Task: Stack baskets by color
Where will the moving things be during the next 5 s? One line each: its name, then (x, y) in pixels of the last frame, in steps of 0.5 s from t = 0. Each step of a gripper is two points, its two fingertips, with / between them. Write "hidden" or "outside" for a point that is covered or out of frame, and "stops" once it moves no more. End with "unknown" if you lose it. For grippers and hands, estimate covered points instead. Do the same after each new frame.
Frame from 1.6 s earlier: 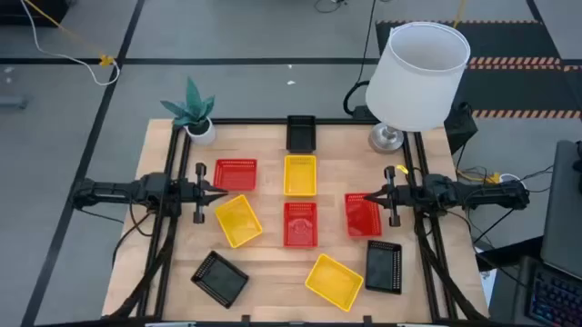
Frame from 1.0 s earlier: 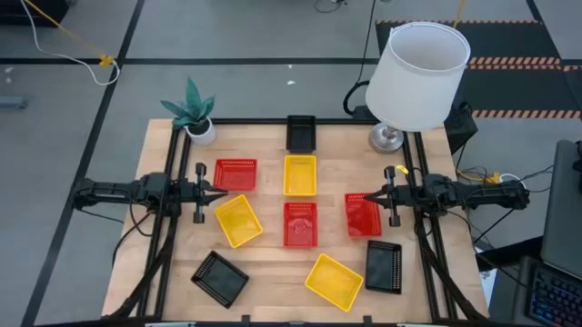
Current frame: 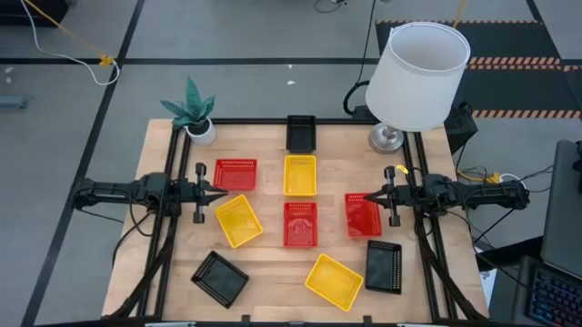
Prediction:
robot's left gripper: (228, 193)/(228, 195) (228, 193)/(228, 195) (228, 193)/(228, 195) (228, 193)/(228, 195) (228, 193)/(228, 193) (219, 183)/(219, 183) (206, 164)/(206, 164) (208, 158)/(208, 159) (210, 158)/(210, 158) (210, 157)/(210, 157) (216, 159)/(216, 159)
robot's right gripper: (363, 200)/(363, 200) (363, 200)/(363, 200) (363, 200)/(363, 200) (363, 200)/(363, 200) (363, 199)/(363, 199) (364, 198)/(364, 198) (364, 198)/(364, 198) (365, 197)/(365, 197) (372, 181)/(372, 181) (373, 162)/(373, 162) (371, 154)/(371, 154)

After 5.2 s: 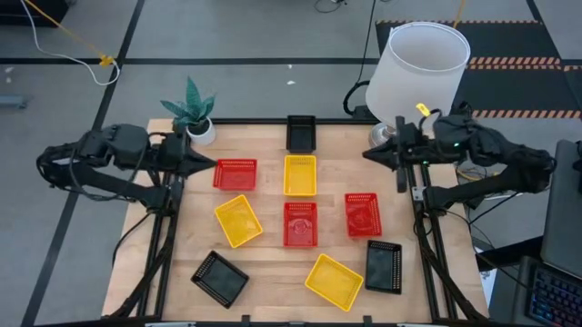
black plastic basket: (220, 279) (220, 279) (220, 279) (220, 279) (220, 279) (220, 279) (220, 279) (220, 279) (221, 273) (242, 240) (264, 202)
robot's left gripper: (221, 166)/(221, 167) (241, 200)/(241, 201) (241, 212)/(241, 212) (241, 195)/(241, 200) (231, 250)/(228, 257) (218, 282)/(215, 291) (209, 292)/(204, 307) (209, 290)/(205, 298) (207, 285)/(207, 286) (224, 265)/(224, 265) (257, 212)/(258, 213)
robot's right gripper: (361, 157)/(361, 157) (342, 188)/(342, 188) (332, 208)/(332, 208) (323, 201)/(323, 201) (322, 203)/(322, 203) (321, 203)/(321, 203) (321, 203)/(321, 203) (320, 203)/(320, 203) (320, 203)/(320, 203) (305, 213)/(305, 213) (286, 216)/(286, 216)

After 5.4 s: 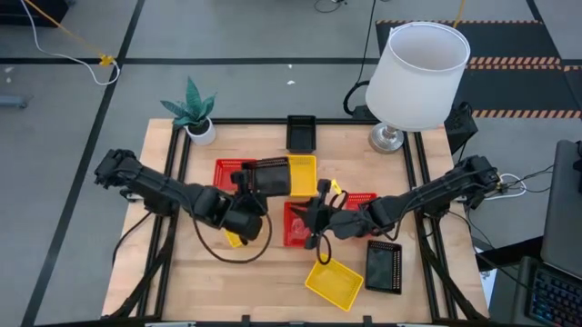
black plastic basket: (266, 177) (281, 183) (282, 183) (283, 184) (284, 187) (284, 189) (287, 198) (293, 212) (295, 223) (294, 229) (295, 219)
robot's left gripper: (262, 194)/(262, 195) (274, 197)/(274, 198) (274, 198)/(274, 198) (278, 200)/(278, 201) (281, 202)/(281, 204) (285, 207)/(285, 217) (266, 205)/(265, 218) (258, 203)/(255, 215) (270, 231)/(263, 244) (275, 232)/(269, 241) (272, 236)/(272, 236)
robot's right gripper: (289, 205)/(290, 202) (292, 206)/(294, 196) (294, 206)/(295, 196) (296, 202)/(297, 195) (298, 200)/(298, 199) (299, 201)/(299, 201) (303, 205)/(303, 205) (315, 224)/(315, 224) (315, 233)/(315, 232) stops

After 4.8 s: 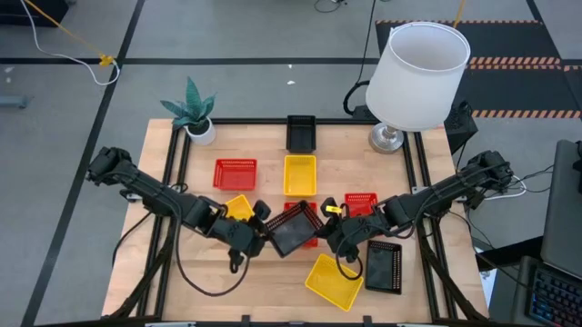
black plastic basket: (295, 229) (295, 204) (295, 179) (296, 131) (299, 105) (305, 122) (302, 125) (301, 127) (301, 130) stops
robot's left gripper: (274, 234)/(272, 237) (276, 227)/(276, 227) (281, 202)/(281, 202) (289, 155)/(289, 155) (295, 130)/(295, 130) (299, 140)/(299, 141) (298, 144)/(298, 144) (296, 144)/(296, 145) (296, 143)/(296, 144) (295, 142)/(295, 146) (294, 137)/(295, 146)
robot's right gripper: (314, 233)/(314, 233) (311, 232)/(309, 221) (325, 220)/(331, 202) (337, 231)/(342, 214) (330, 231)/(336, 216) (336, 239)/(341, 223) stops

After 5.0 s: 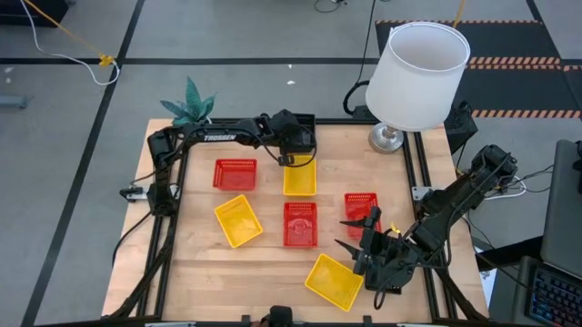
robot's left gripper: (294, 137)/(295, 146) (294, 135)/(296, 146) (293, 134)/(295, 145) (293, 132)/(295, 147) (292, 133)/(295, 147) (283, 171)/(283, 181) (259, 193)/(259, 204) (256, 201)/(255, 212) stops
robot's right gripper: (336, 239)/(341, 223) (336, 239)/(341, 223) (336, 239)/(341, 223) (336, 239)/(341, 223) (336, 239)/(341, 223) (334, 263)/(335, 246) (350, 310)/(344, 292) (357, 311)/(348, 296) (354, 305)/(349, 296) (353, 299)/(351, 296) (352, 298)/(351, 298)

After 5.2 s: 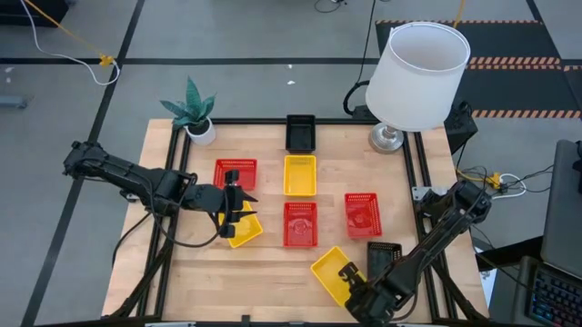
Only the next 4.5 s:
yellow plastic basket: (338, 276) (333, 285) (326, 285) (314, 246) (307, 198) (304, 161) (302, 153) (300, 157) (300, 160) (299, 164)
robot's right gripper: (352, 299)/(352, 298) (348, 305)/(348, 304) (343, 305)/(343, 305) (326, 268)/(326, 268) (308, 199)/(308, 199) (302, 179)/(302, 179) (299, 174)/(299, 174) (298, 175)/(298, 174) (296, 180)/(296, 179) (296, 182)/(296, 182)

